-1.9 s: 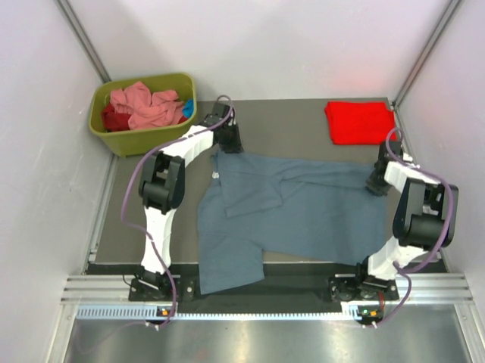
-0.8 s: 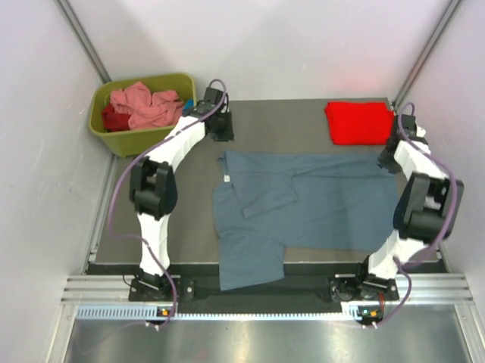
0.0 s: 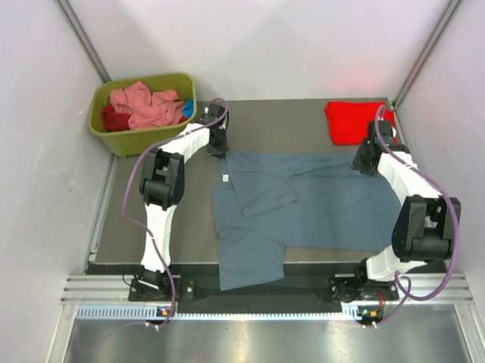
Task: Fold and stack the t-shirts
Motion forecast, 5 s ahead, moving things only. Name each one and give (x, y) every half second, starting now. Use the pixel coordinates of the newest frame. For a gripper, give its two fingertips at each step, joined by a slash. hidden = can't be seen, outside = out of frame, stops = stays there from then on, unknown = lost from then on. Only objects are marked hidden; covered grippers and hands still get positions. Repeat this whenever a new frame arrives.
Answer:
blue-gray t-shirt: (299, 209) (299, 207) (298, 206) (298, 206) (298, 206) (298, 206) (299, 205) (301, 202) (302, 200) (305, 197) (309, 194)
robot's left gripper: (221, 157)/(223, 157) (221, 150)/(223, 150) (219, 145)/(225, 144) (214, 239)/(225, 240) (216, 272)/(226, 270) (220, 278)/(229, 277) (225, 279)/(225, 279) (236, 252)/(236, 252) (226, 236)/(226, 236) (240, 192)/(240, 192) (244, 166)/(244, 166)
robot's right gripper: (355, 168)/(360, 171) (355, 164)/(361, 167) (357, 166)/(364, 169) (355, 167)/(363, 171) (354, 172)/(362, 176) (356, 173)/(364, 177) (361, 182)/(369, 186) (389, 231)/(394, 240) (398, 234)/(403, 245) (394, 232)/(399, 243) (394, 234)/(399, 244)

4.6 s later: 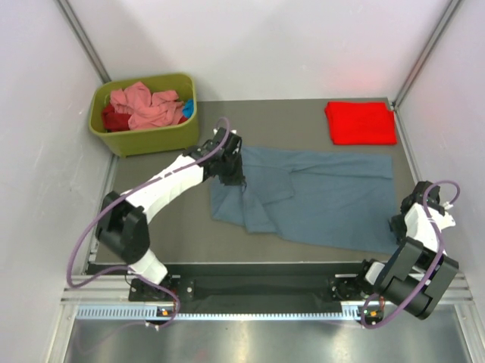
blue-gray t-shirt: (305, 197) (310, 193) (311, 192) (311, 191) (311, 190) (310, 189) (308, 183) stops
robot's left gripper: (244, 183)/(244, 183) (243, 164)/(243, 164) (244, 162)/(244, 162) (242, 153)/(242, 153) (246, 153)/(246, 153) (244, 152)/(244, 152) (237, 148)/(237, 148) (239, 152)/(239, 152) (246, 163)/(246, 163) (249, 163)/(249, 163) (250, 163)/(250, 163)
robot's right gripper: (394, 233)/(399, 243) (393, 235)/(398, 245) (392, 237)/(397, 248) (392, 236)/(397, 246) (380, 236)/(385, 246) (384, 236)/(384, 236) (388, 214)/(388, 214) (384, 194)/(390, 200) (389, 200)/(394, 208) (388, 200)/(393, 210) (383, 206)/(387, 216)

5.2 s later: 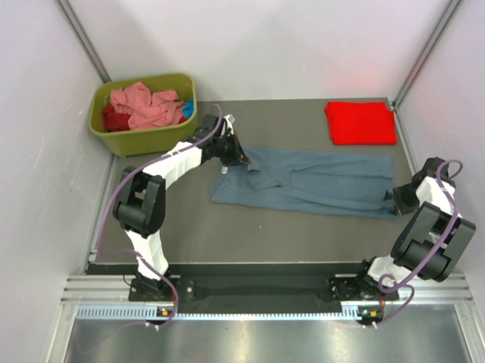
robot's left gripper: (250, 163)/(250, 163) (251, 163)/(251, 163) (245, 151)/(245, 151) (236, 142)/(236, 142) (233, 141)/(233, 141) (232, 140)/(232, 140) (229, 144)/(229, 144) (231, 143)/(231, 143) (233, 143)/(233, 143) (236, 141)/(236, 141) (248, 135)/(248, 135)
robot's right gripper: (386, 202)/(389, 211) (383, 205)/(386, 213) (388, 207)/(388, 207) (387, 194)/(387, 194) (387, 188)/(387, 188) (385, 183)/(385, 183) (385, 182)/(385, 182) (385, 178)/(386, 179) (390, 174)/(393, 176) (386, 195)/(388, 197) (390, 194)/(393, 196)

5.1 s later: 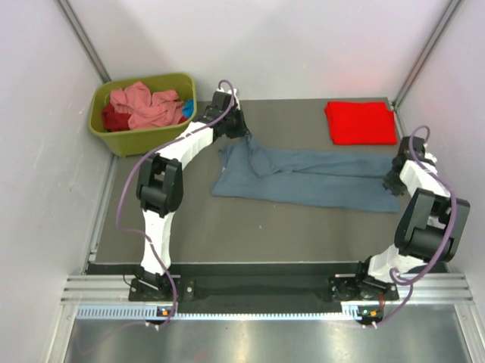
robot's left gripper: (249, 134)/(249, 134) (254, 133)/(254, 133) (254, 136)/(254, 136) (253, 137)/(253, 137) (254, 135)/(254, 135) (254, 136)/(254, 136) (254, 135)/(254, 135) (254, 135)/(254, 135) (252, 136)/(252, 136) (245, 147)/(245, 147) (239, 150)/(239, 150)
robot's right gripper: (388, 189)/(391, 193) (302, 154)/(311, 154) (255, 161)/(262, 158) (253, 168)/(259, 164) (255, 172)/(260, 168) (260, 168)/(260, 168) (256, 171)/(259, 168) (257, 171)/(259, 170) (262, 171)/(262, 171) (270, 168)/(270, 168) (269, 169)/(269, 169)

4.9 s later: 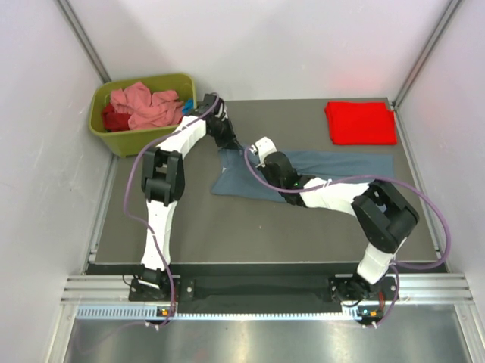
blue-gray t-shirt: (305, 178) (305, 178) (305, 178) (305, 178) (305, 178) (305, 178) (306, 175) (307, 171) (309, 167) stops
robot's left gripper: (241, 149)/(241, 149) (236, 158)/(236, 158) (231, 159)/(231, 159) (227, 166)/(227, 166) (228, 160)/(231, 159) (235, 159)/(237, 158) (233, 149)/(234, 149) (248, 121)/(249, 121) (256, 98)/(257, 97) (315, 171)/(315, 171) (305, 181)/(305, 181)
robot's right gripper: (271, 169)/(271, 169) (267, 176)/(267, 176) (268, 181)/(268, 181) (268, 182)/(268, 182) (264, 180)/(266, 179) (271, 177)/(272, 176) (275, 169)/(278, 168) (288, 154)/(291, 154) (302, 156)/(306, 156) (320, 154)/(325, 155) (327, 155)/(331, 156)

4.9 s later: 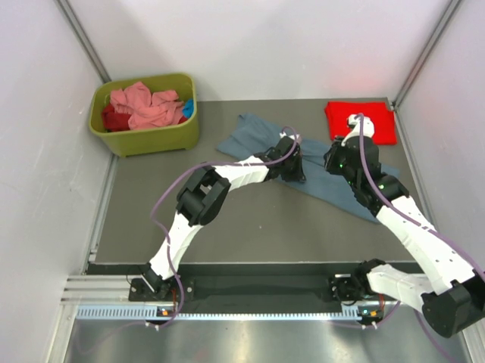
blue-gray t-shirt: (309, 166) (309, 167) (309, 167) (309, 168) (308, 168) (305, 163) (305, 163) (305, 163) (305, 162) (304, 160) (298, 154)
robot's left gripper: (305, 181)/(305, 181) (295, 185)/(295, 185) (282, 186)/(282, 186) (237, 147)/(237, 147) (236, 142)/(236, 142) (243, 124)/(243, 124) (242, 108)/(245, 106) (254, 152)/(259, 148) (250, 155)/(256, 151) (253, 146)/(253, 146) (242, 142)/(246, 139)
robot's right gripper: (326, 155)/(330, 155) (326, 156)/(330, 156) (326, 157)/(330, 158) (321, 159)/(325, 159) (319, 158)/(323, 158) (313, 157)/(317, 158) (312, 163)/(316, 163) (326, 166)/(330, 167) stops

